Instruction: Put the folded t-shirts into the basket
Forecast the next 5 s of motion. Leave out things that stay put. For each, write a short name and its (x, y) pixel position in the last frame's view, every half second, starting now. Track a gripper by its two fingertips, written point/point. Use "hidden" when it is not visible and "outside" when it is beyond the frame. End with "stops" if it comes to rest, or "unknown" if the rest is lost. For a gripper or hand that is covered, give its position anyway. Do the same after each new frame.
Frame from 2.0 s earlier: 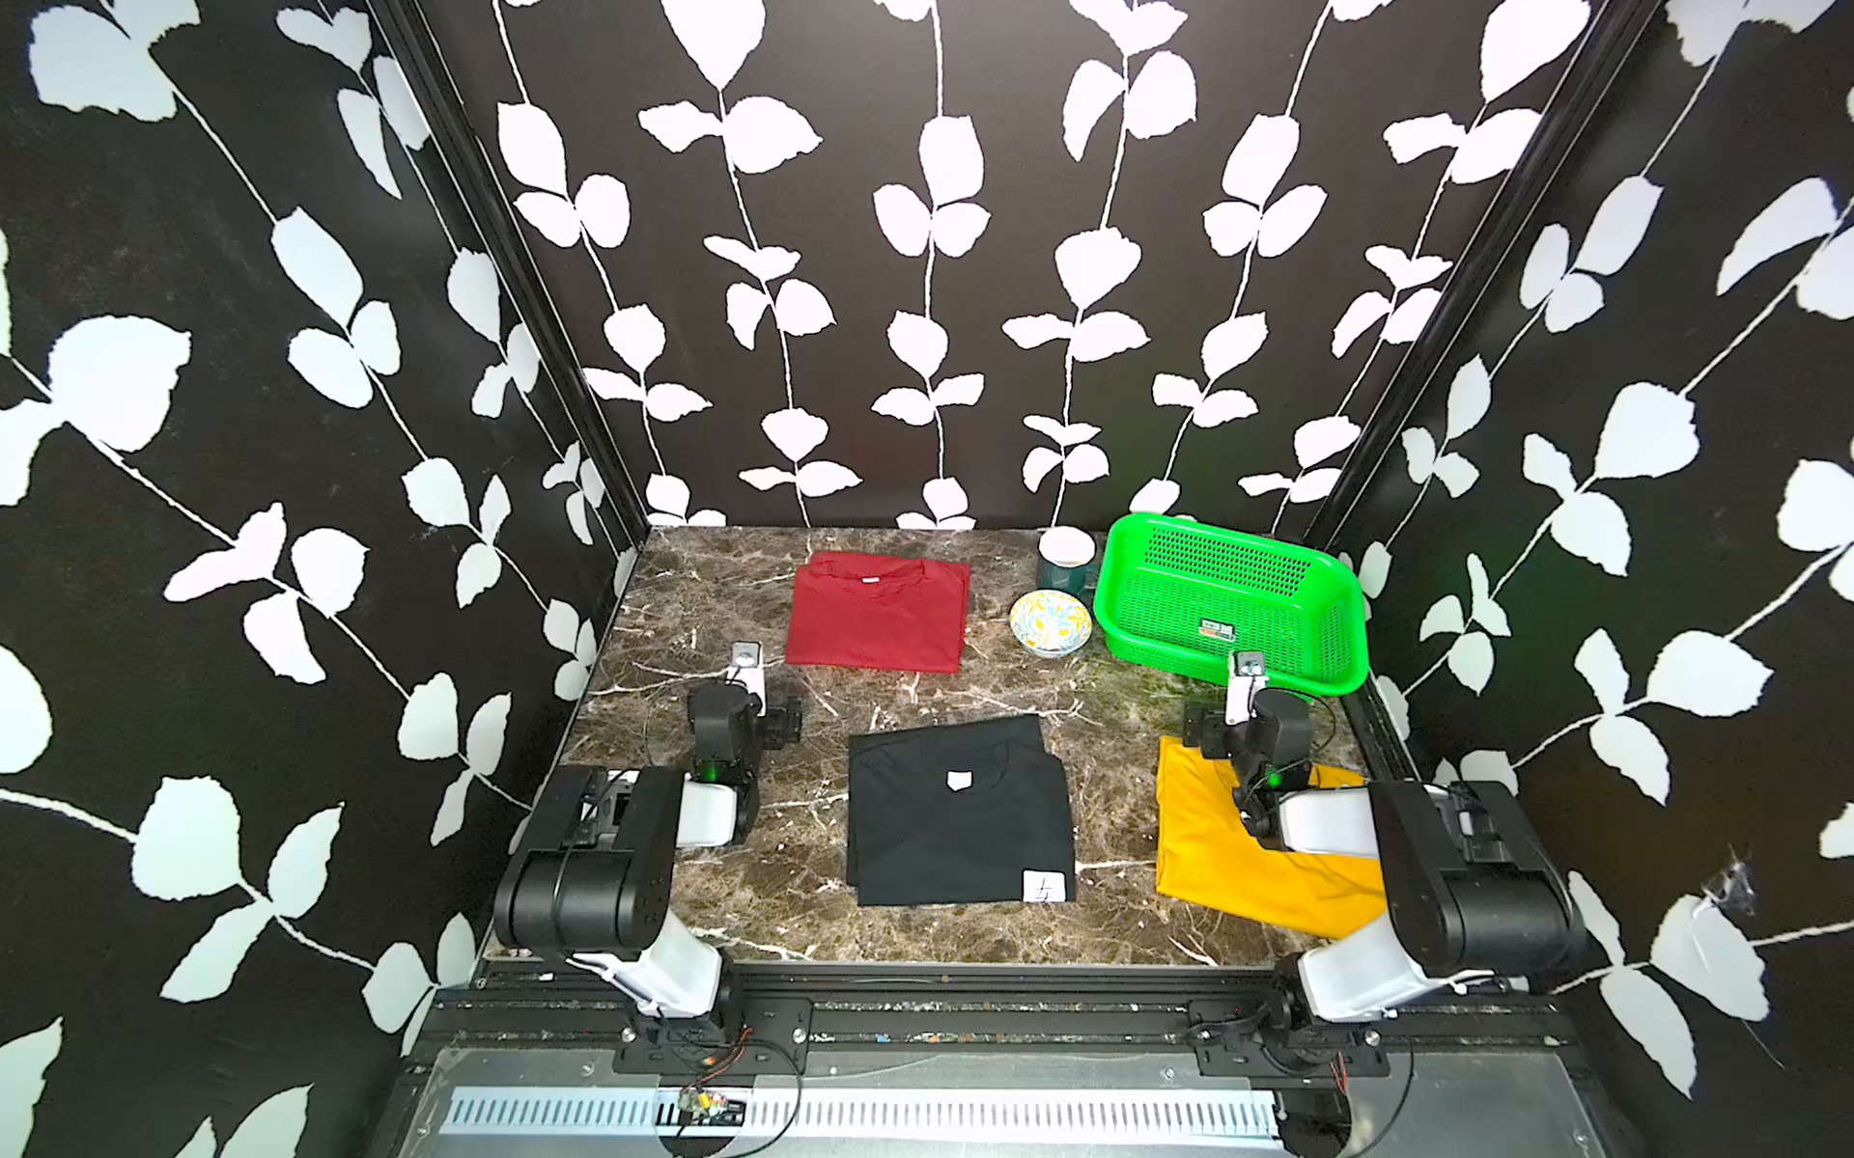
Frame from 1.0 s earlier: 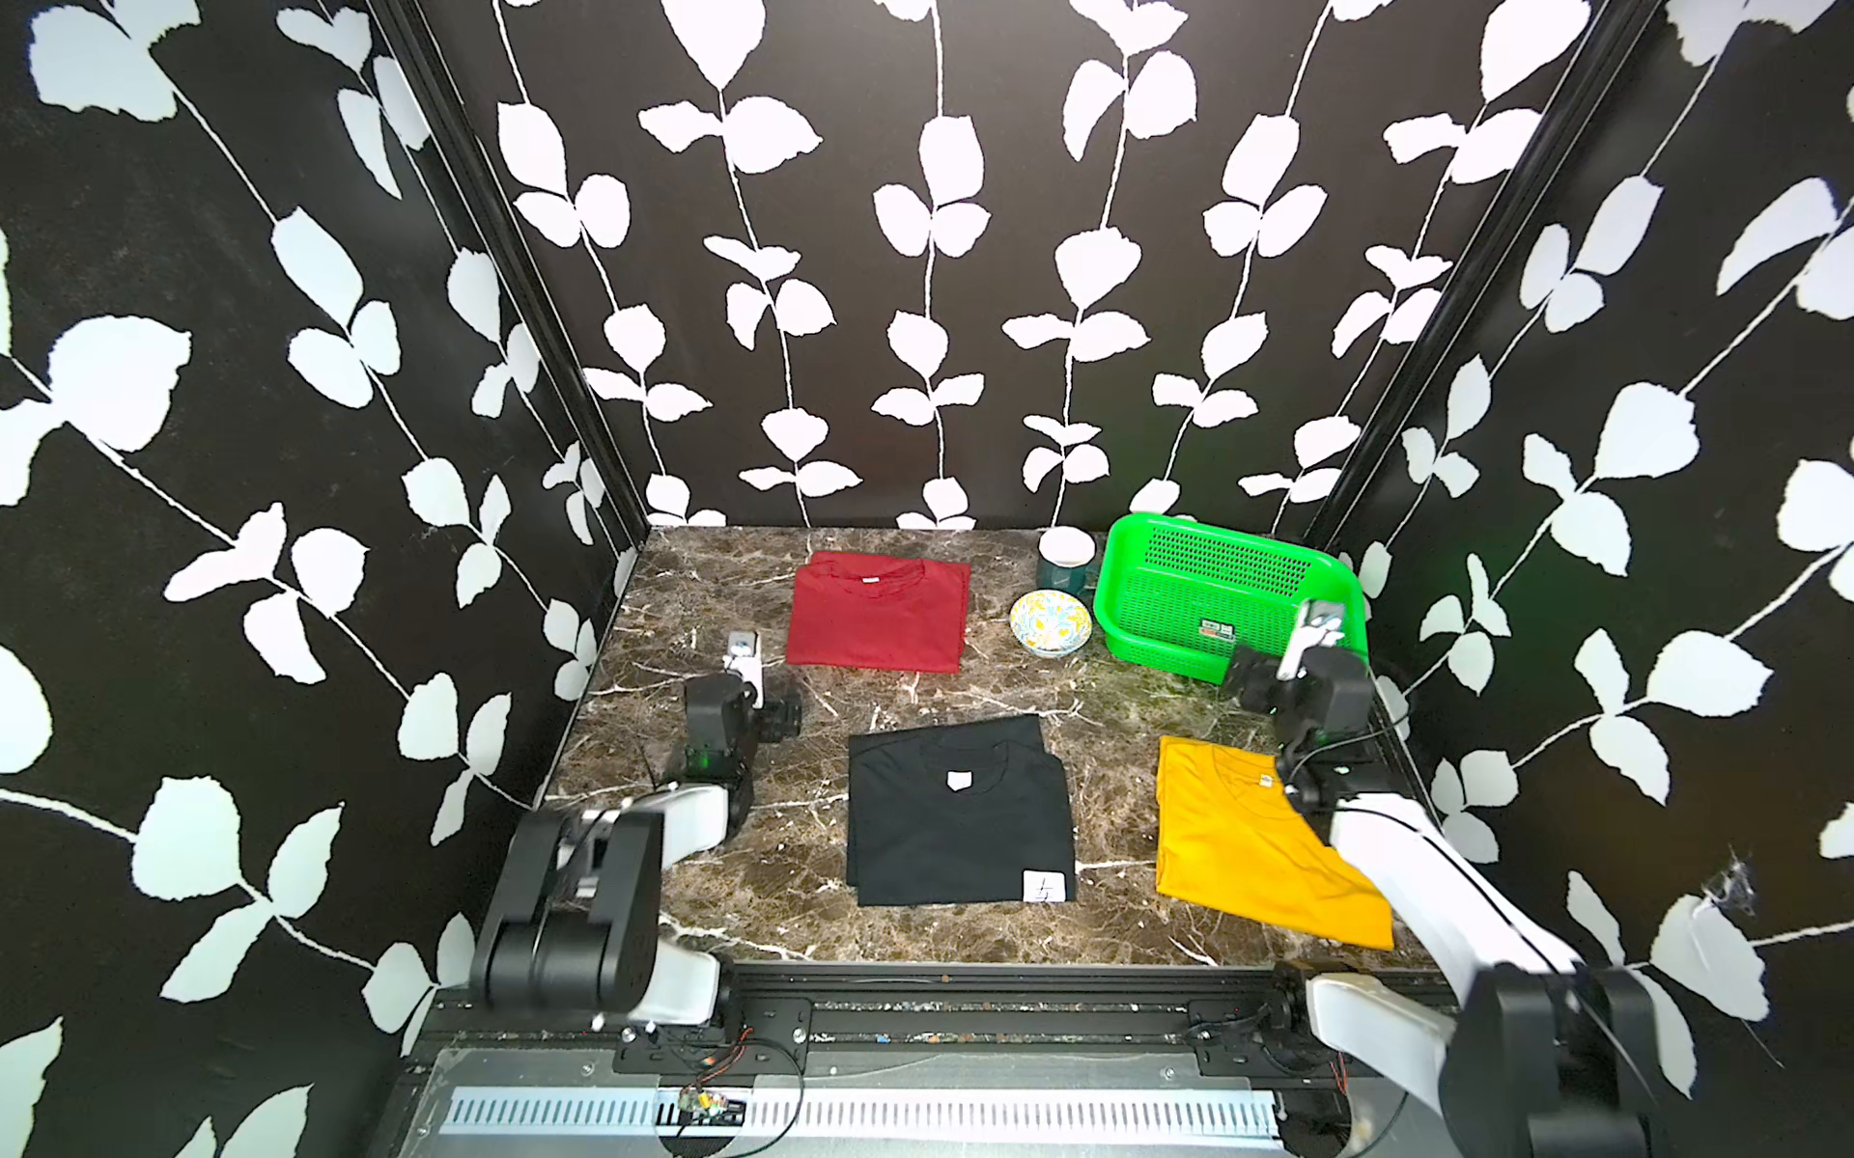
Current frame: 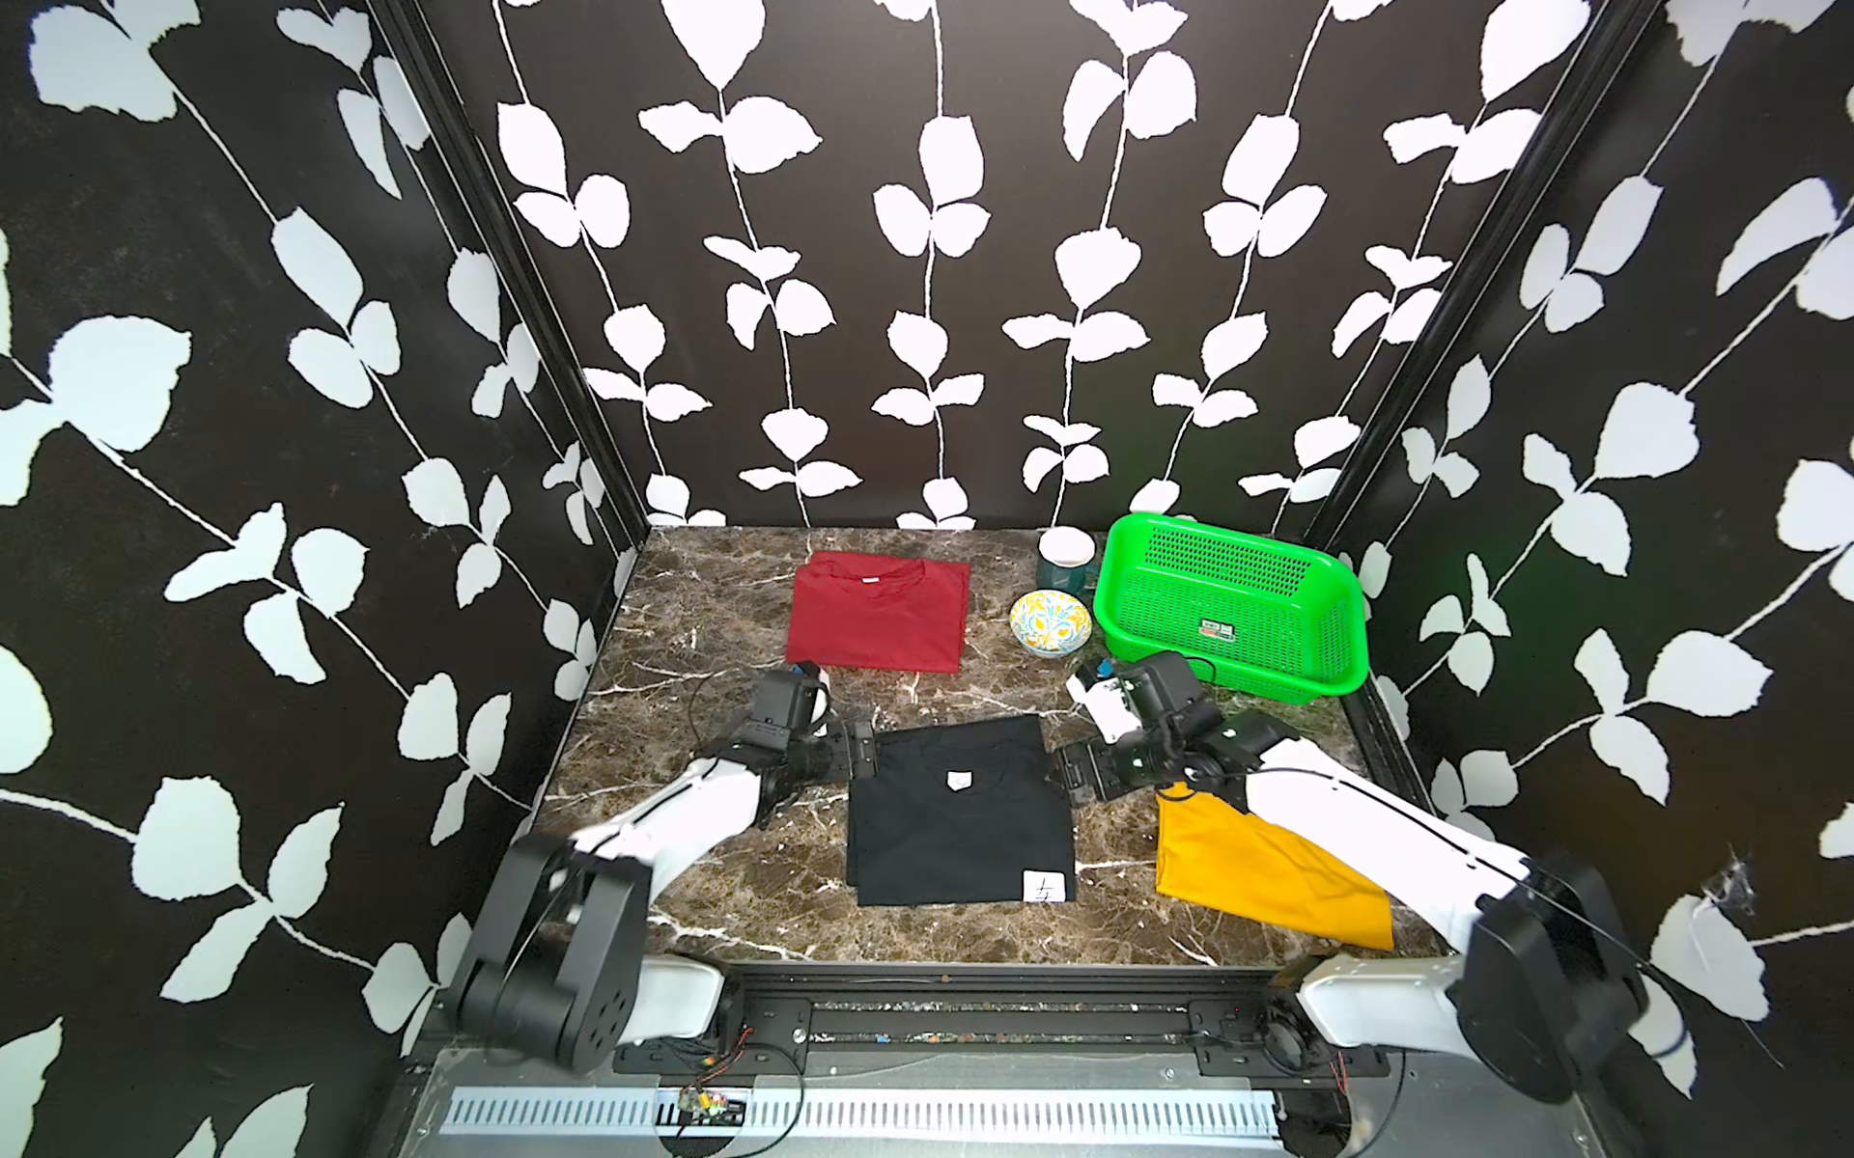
black folded t-shirt: (959, 813) (959, 813) (999, 842) (1037, 874) (1043, 889) (1045, 901) (1095, 831) (1164, 756) (1231, 703) (1245, 655) (1228, 669)
robot's left gripper: (817, 758)/(880, 747) (873, 752)/(891, 750) (920, 785)/(925, 786) (981, 828)/(984, 834) (997, 861)/(999, 869) (996, 865)/(997, 873) (1039, 821)/(1040, 829) (1142, 708)/(1144, 716) (1192, 610)/(1195, 616) (1203, 561)/(1207, 566) (1174, 590)/(1178, 593)
robot's right gripper: (1042, 779)/(1096, 760) (1049, 777)/(1106, 757) (1050, 720)/(1116, 740) (1030, 745)/(1090, 783) (1032, 769)/(1090, 814) (1073, 804)/(1073, 804) (1141, 741)/(1142, 744) (1235, 677)/(1236, 680) (1307, 650)/(1307, 653) (1326, 623)/(1326, 625) (1298, 639)/(1299, 641)

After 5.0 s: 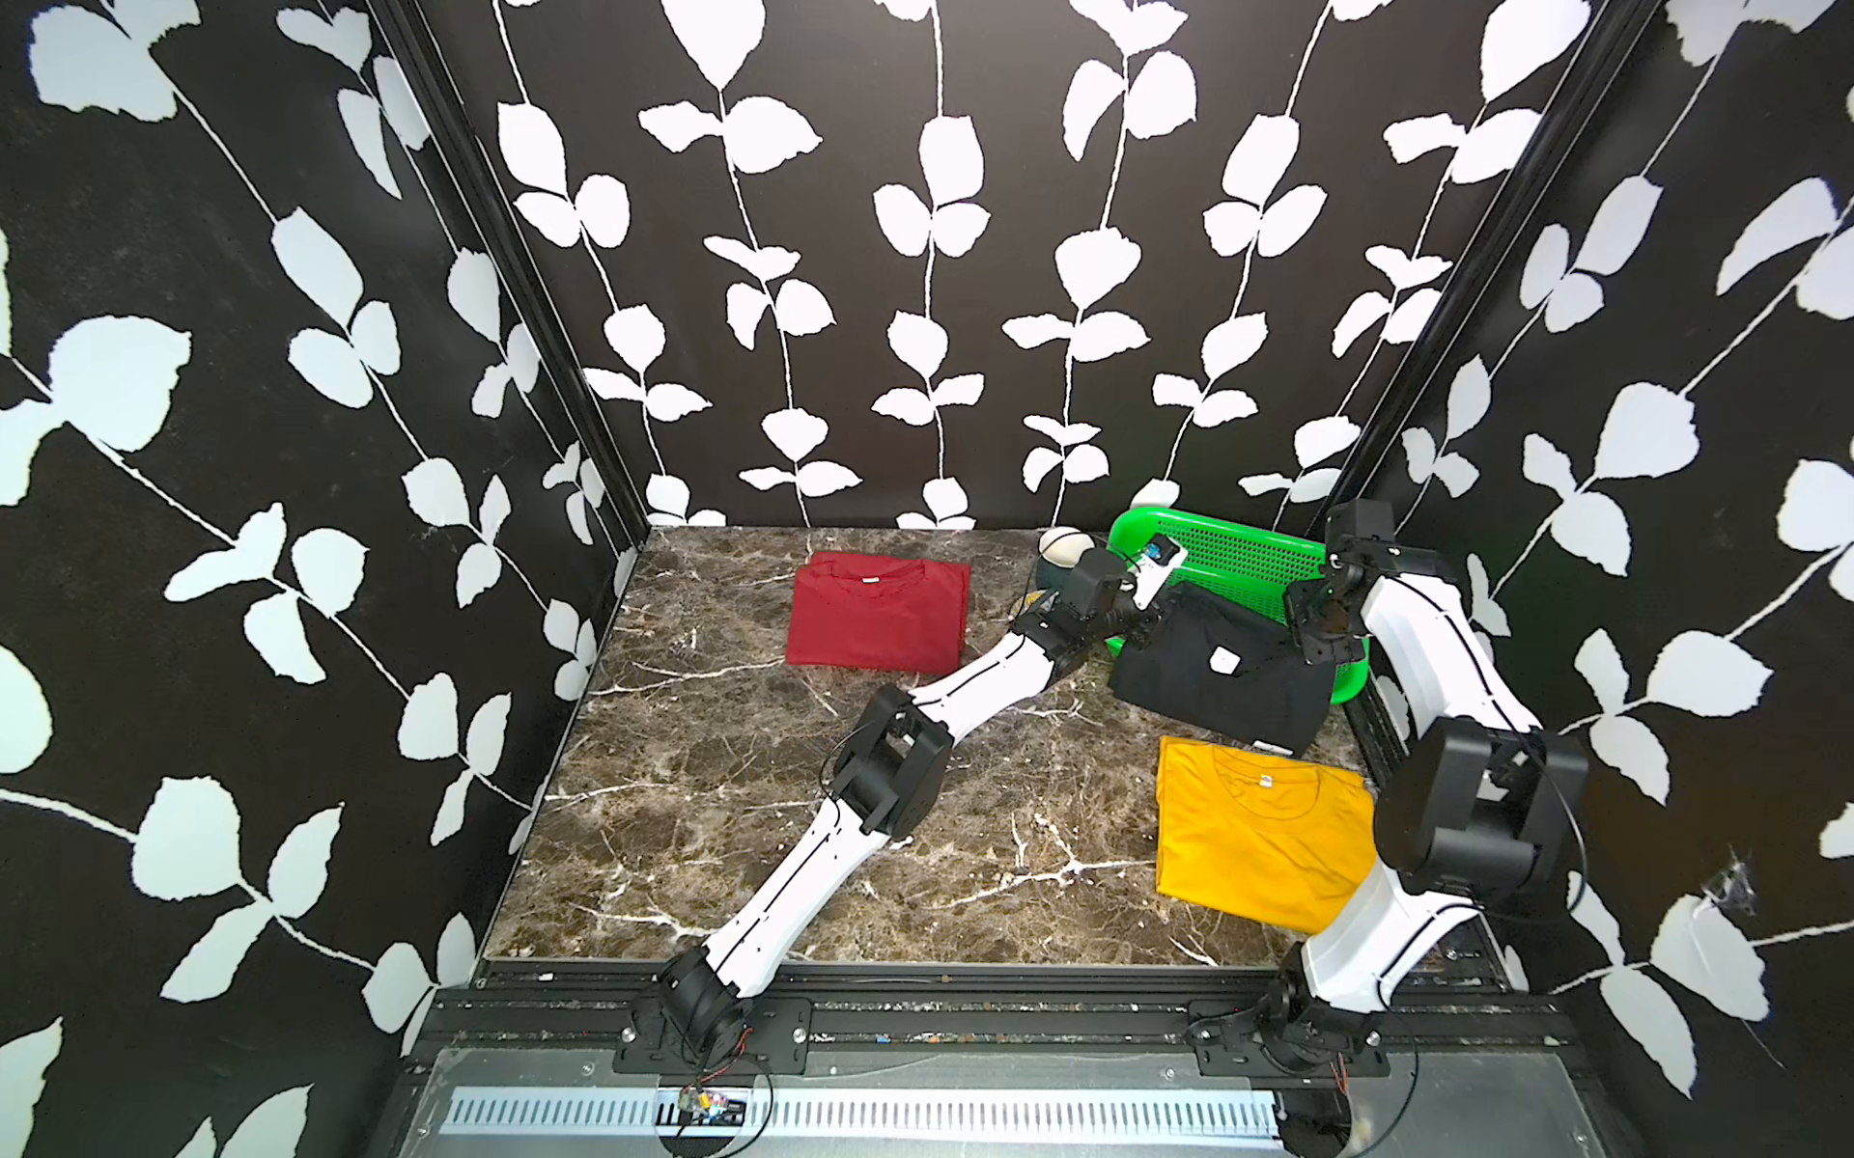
black folded t-shirt: (1228, 669) (1223, 682) (1225, 699) (1242, 703) (1260, 709) (1267, 695) (1255, 686) (1241, 684) (1227, 684) (1219, 670) (1199, 660)
green plastic basket: (1237, 602) (1234, 605) (1231, 616) (1226, 641) stops
robot's left gripper: (1174, 590)/(1178, 593) (1165, 616)/(1169, 617) (1170, 653)/(1175, 654) (1196, 684)/(1200, 686) (1215, 666)/(1219, 669) (1237, 654)/(1241, 659) (1182, 599)/(1186, 603) (1155, 616)/(1159, 619) (1141, 627)/(1145, 630) (1136, 616)/(1141, 619) (1131, 597)/(1144, 604)
robot's right gripper: (1298, 639)/(1299, 641) (1293, 657)/(1294, 659) (1298, 668)/(1300, 670) (1317, 666)/(1318, 668) (1343, 660)/(1344, 663) (1353, 619)/(1353, 622) (1319, 609)/(1320, 612) (1293, 605)/(1294, 607) (1273, 621)/(1274, 623) (1271, 615)/(1272, 617) (1259, 607)/(1265, 629)

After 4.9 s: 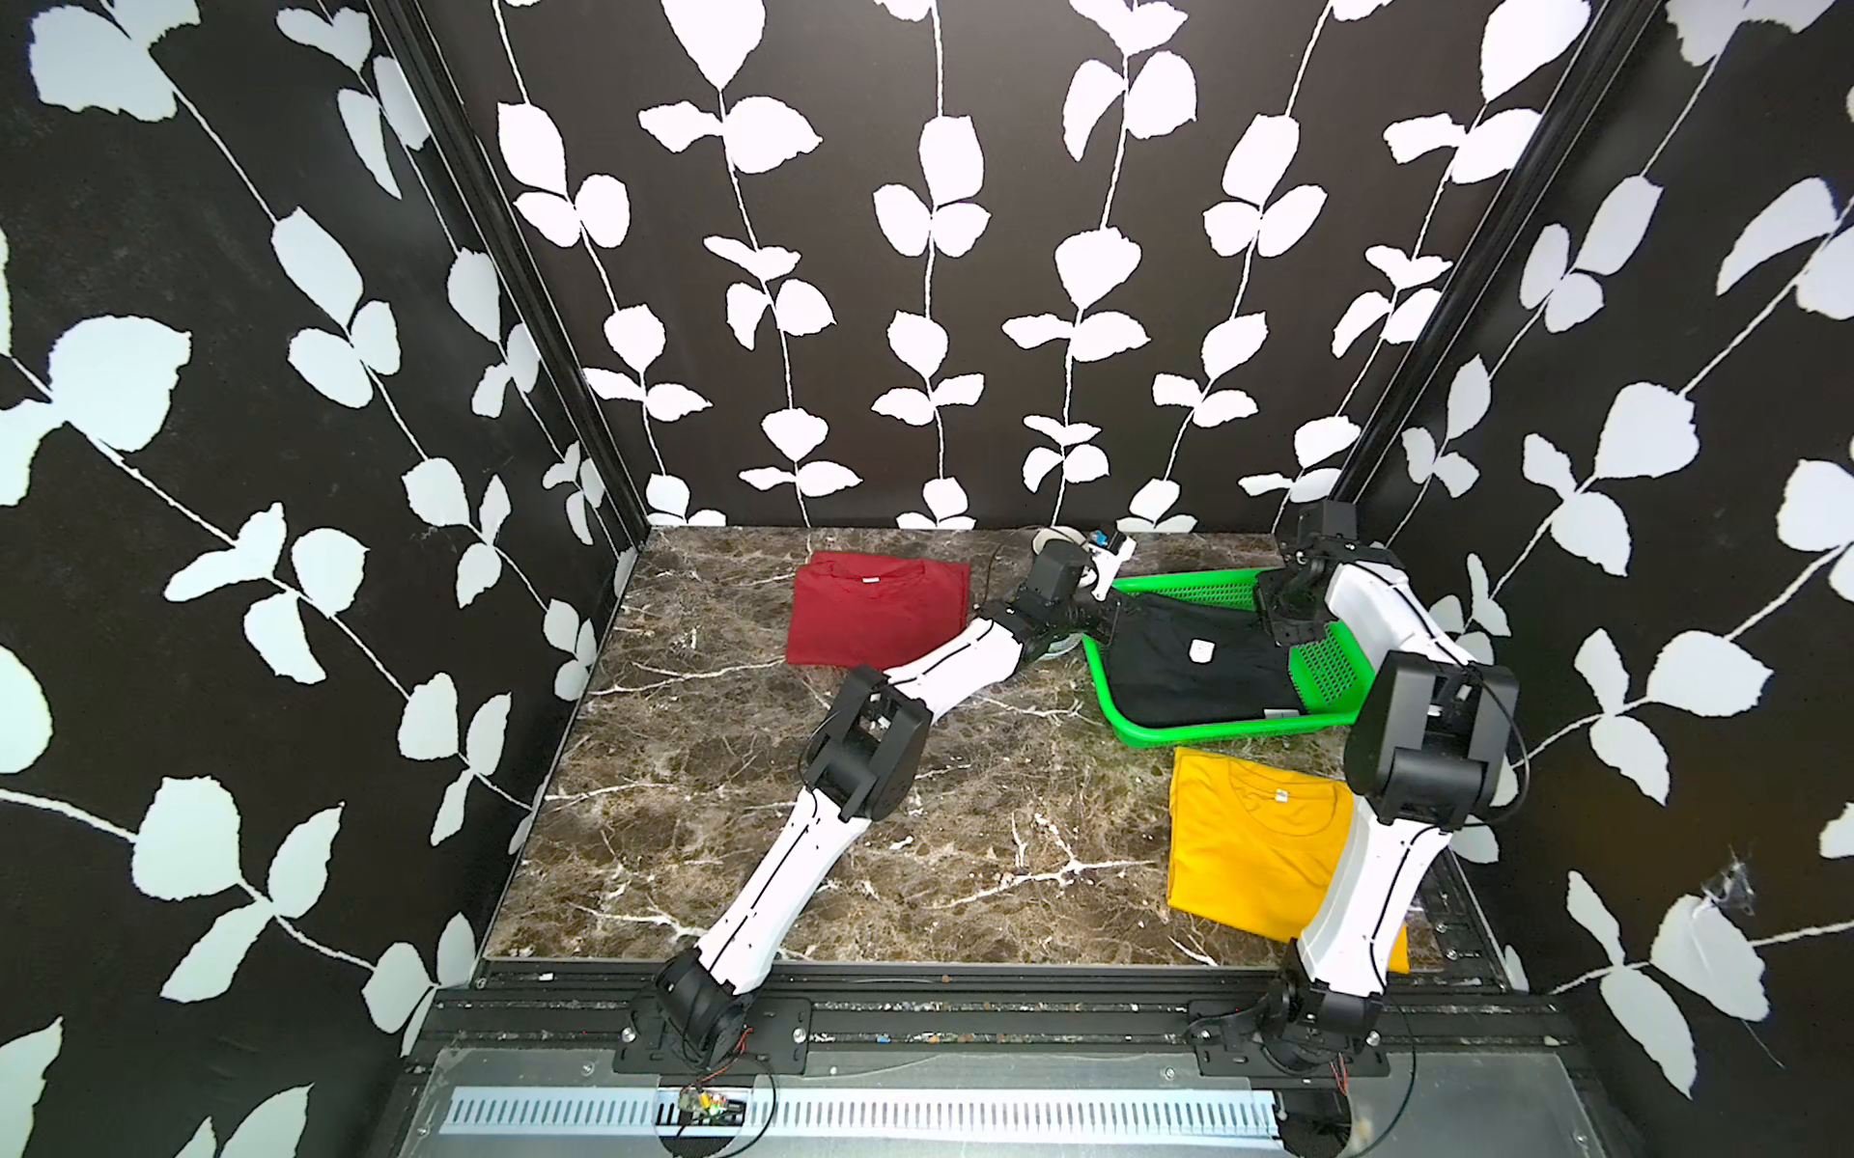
yellow folded t-shirt: (1283, 854) (1283, 854) (1283, 854) (1283, 854) (1283, 854) (1283, 856) (1196, 855) (1032, 897) (1008, 905) (1003, 893) (995, 882)
robot's left gripper: (1133, 601)/(1143, 606) (1127, 592)/(1145, 601) (1119, 597)/(1137, 612) (1045, 605)/(1085, 630) (1003, 683)/(1043, 711) (951, 747)/(991, 774) (876, 762)/(926, 779) (841, 787)/(895, 796) (851, 793)/(904, 804) (865, 807)/(914, 820) (862, 817)/(909, 830)
robot's right gripper: (1260, 614)/(1263, 625) (1265, 592)/(1273, 624) (1231, 606)/(1253, 631) (1155, 649)/(1186, 654) (1187, 729)/(1214, 738) (1199, 848)/(1218, 857) (1110, 899)/(1125, 899) (921, 967)/(935, 959) (1000, 884)/(1023, 880) (1051, 874)/(1072, 873) (1002, 779)/(1027, 775)

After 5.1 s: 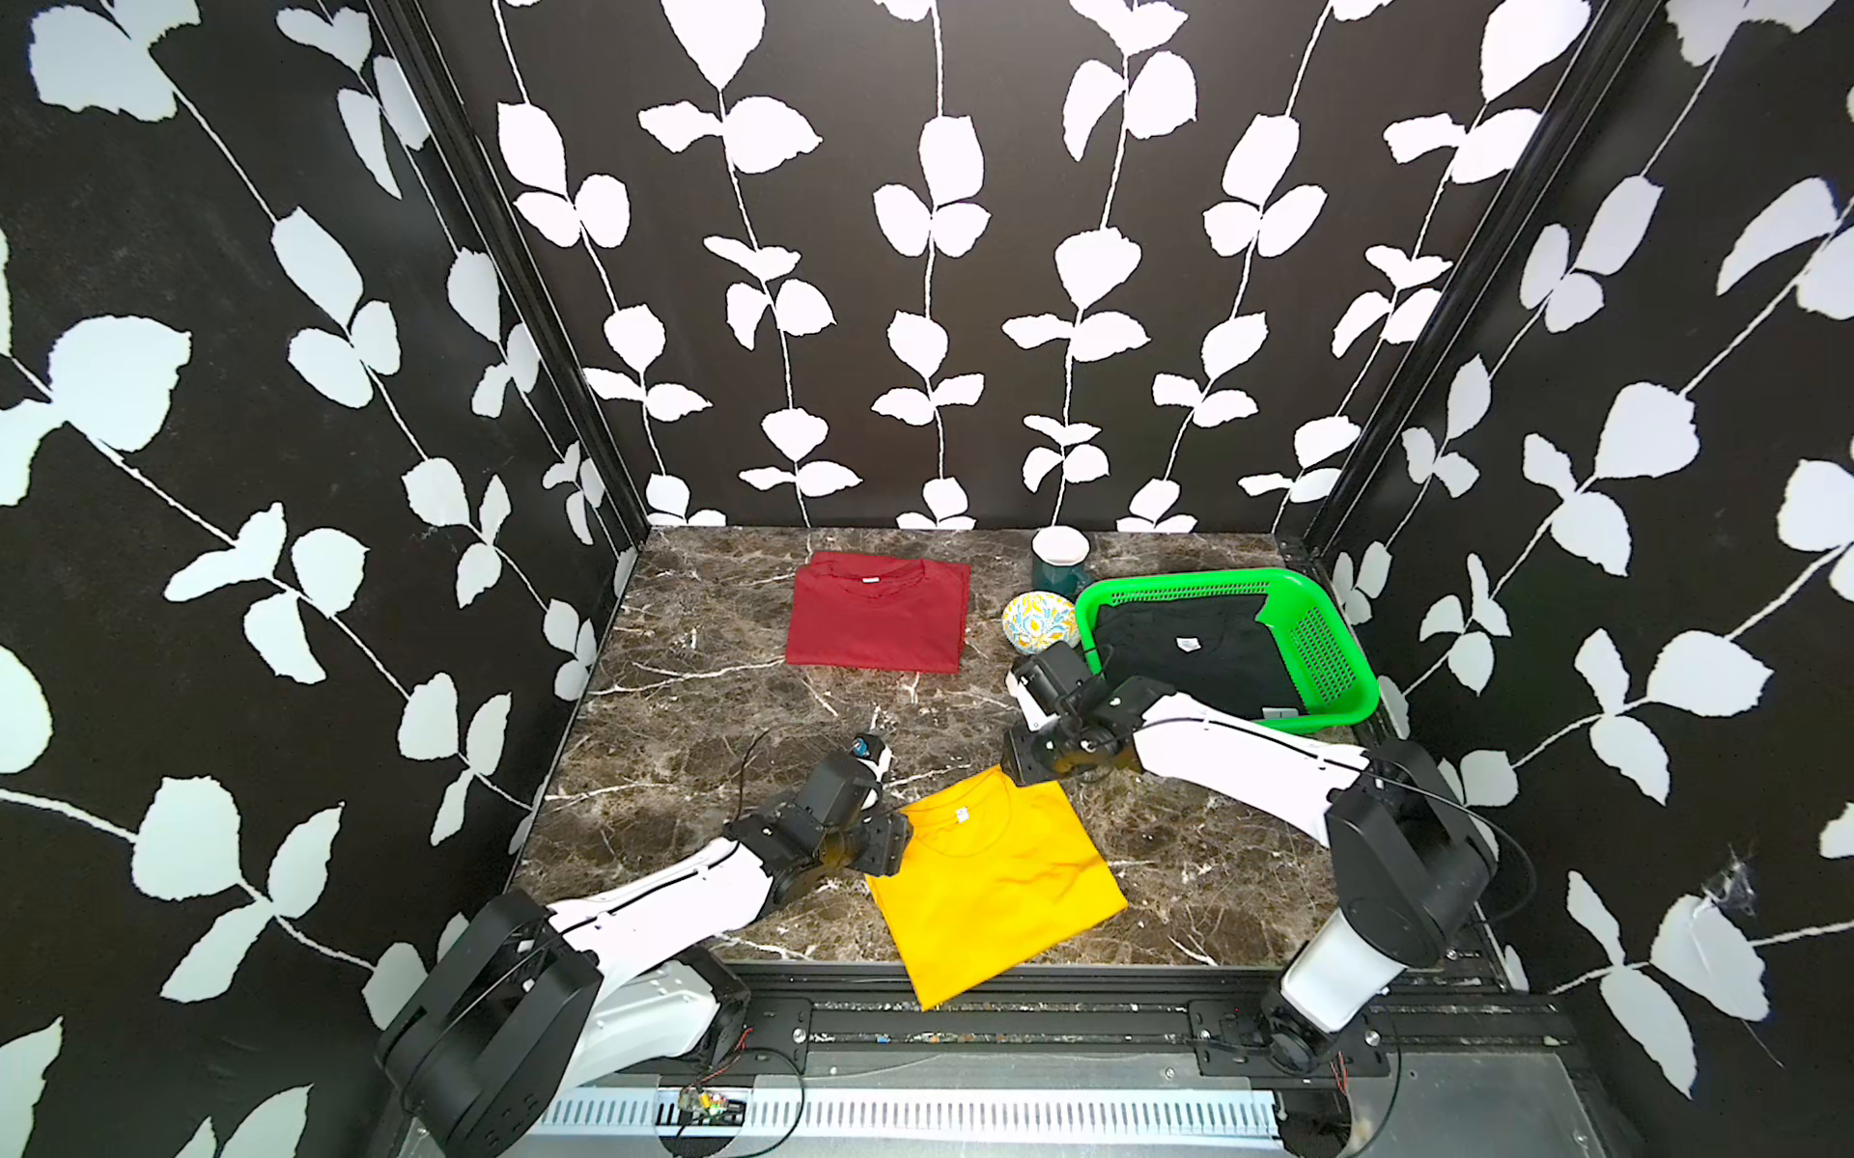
yellow folded t-shirt: (994, 880) (997, 880) (1040, 892) (1037, 897) (1037, 909) (1053, 876) (1140, 798) (1230, 744) (1240, 716) (1236, 700) (1234, 678)
robot's left gripper: (861, 820)/(908, 832) (887, 836)/(890, 837) (947, 829)/(949, 831) (970, 861)/(971, 864) (982, 881)/(983, 885) (983, 866)/(984, 870) (1075, 788)/(1076, 792) (1165, 692)/(1166, 695) (1175, 640)/(1176, 643) (1160, 637)/(1162, 640) (1154, 600)/(1156, 602)
robot's right gripper: (1001, 770)/(1027, 765) (999, 744)/(1063, 744) (994, 766)/(1059, 785) (1009, 782)/(1074, 810) (1022, 797)/(1045, 807) (1070, 771)/(1072, 772) (1203, 722)/(1205, 723) (1335, 688)/(1337, 690) (1321, 653)/(1322, 655) (1296, 631)/(1297, 633) (1287, 598)/(1288, 600)

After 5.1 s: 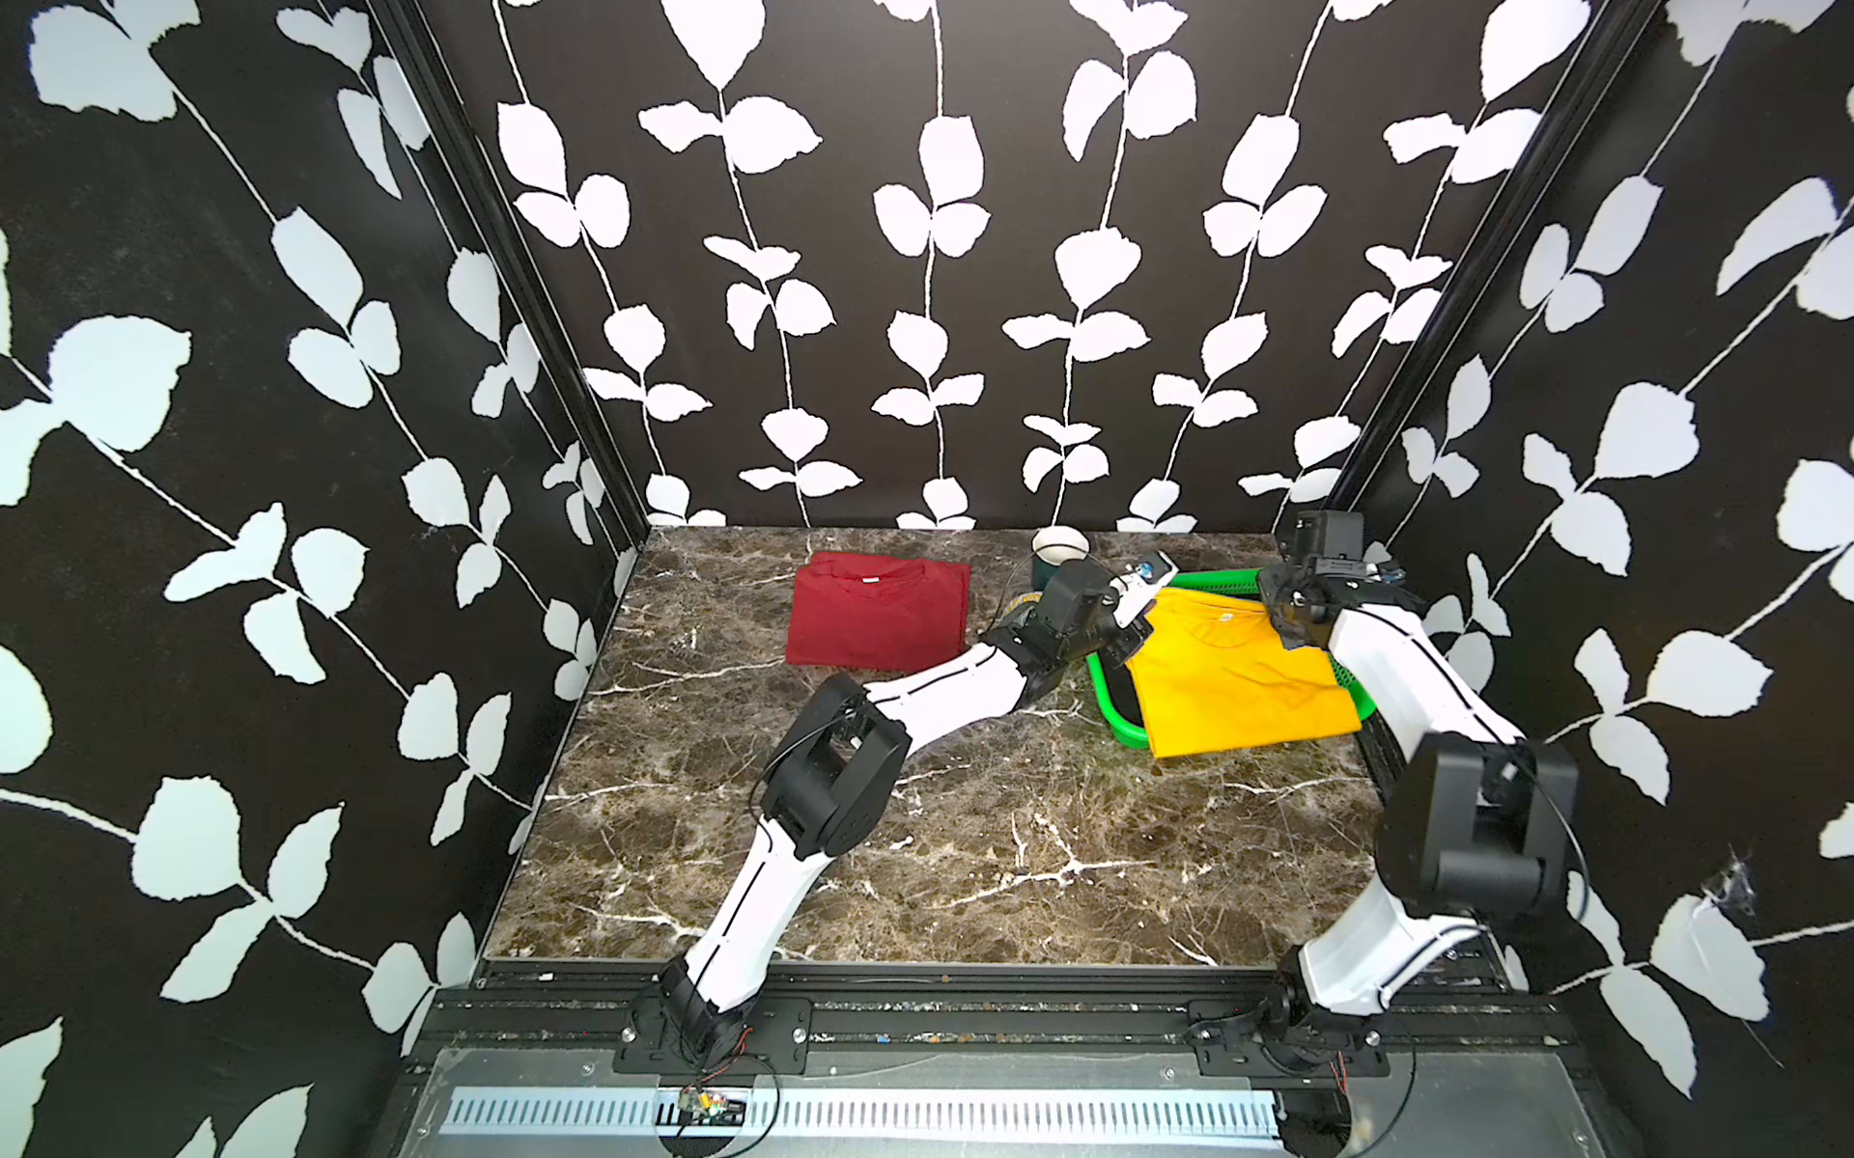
red folded t-shirt: (878, 614) (878, 614) (878, 614) (878, 614) (878, 614) (878, 616) (878, 625) (880, 712) (883, 756) (890, 767) (924, 788)
robot's left gripper: (1149, 599)/(1151, 601) (1141, 618)/(1143, 619) (1122, 591)/(1145, 610) (1098, 607)/(1123, 628) (963, 600)/(1004, 621) (853, 611)/(897, 618) (850, 647)/(888, 646) (857, 749)/(896, 744) (873, 799)/(918, 795) (749, 743)/(813, 728) (768, 756)/(827, 744)
robot's right gripper: (1281, 598)/(1281, 600) (1264, 617)/(1264, 618) (1259, 586)/(1267, 617) (1246, 594)/(1263, 624) (1180, 626)/(1216, 649) (1030, 712)/(1070, 699) (1022, 728)/(1066, 712) (983, 760)/(1026, 740) (948, 810)/(989, 792) (878, 812)/(919, 794) (936, 846)/(976, 829)

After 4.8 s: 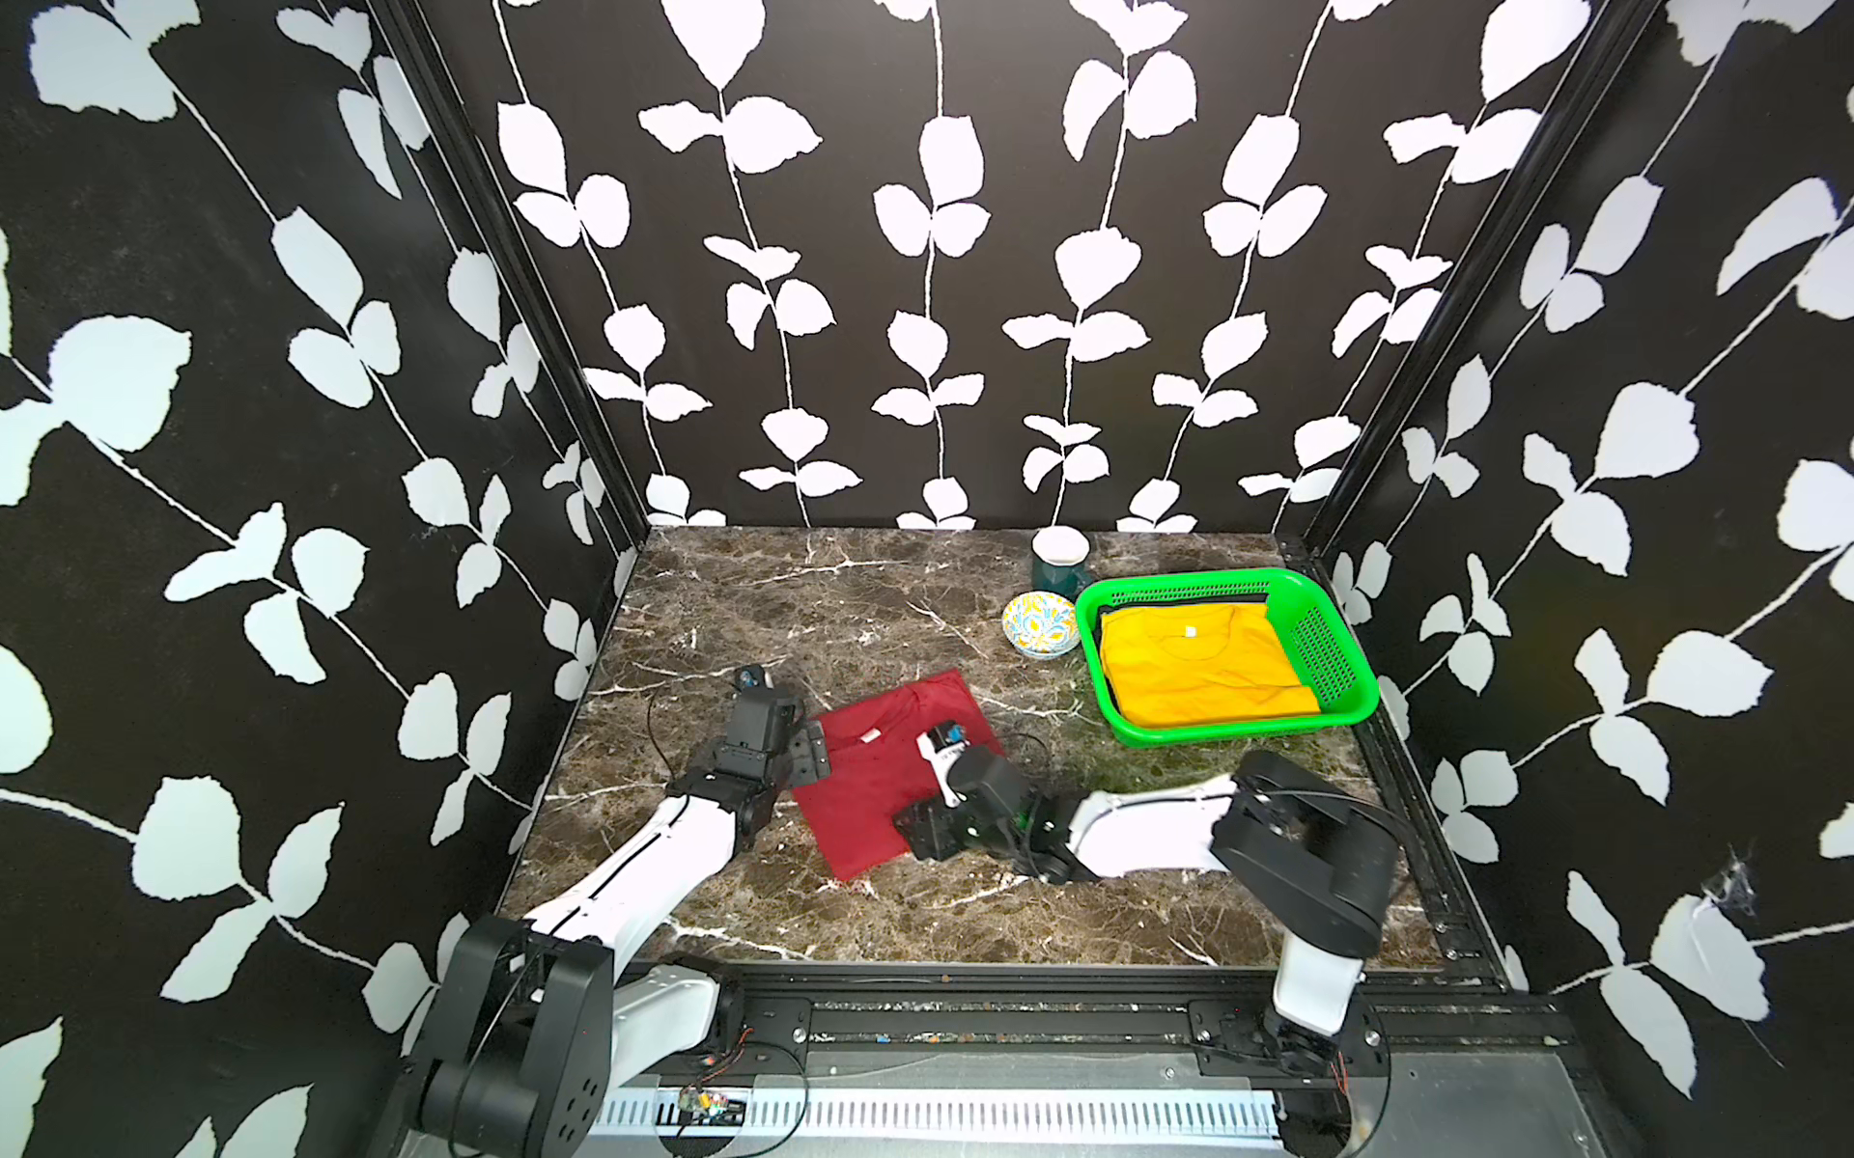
red folded t-shirt: (898, 773) (976, 819) (997, 831) (1002, 831) (1009, 840) (1029, 853) (1040, 863) (1042, 865) (1043, 868) (1026, 859) (1120, 818)
robot's left gripper: (751, 753)/(813, 739) (822, 782)/(875, 783) (862, 827)/(909, 838) (872, 822)/(921, 832) (909, 851)/(939, 859) (952, 882)/(954, 884) (982, 886)/(983, 890) (988, 887)/(989, 891) (983, 890)/(985, 894) (985, 877)/(987, 882) (1083, 825)/(1085, 831)
robot's right gripper: (895, 829)/(934, 812) (1028, 845)/(1075, 837) (1027, 775)/(1074, 778) (1001, 769)/(1047, 774) (982, 770)/(1029, 775) (971, 752)/(1022, 758) (949, 758)/(1000, 761) (952, 772)/(999, 763) (979, 772)/(985, 770) (1014, 727)/(1018, 728) (1183, 692)/(1186, 694)

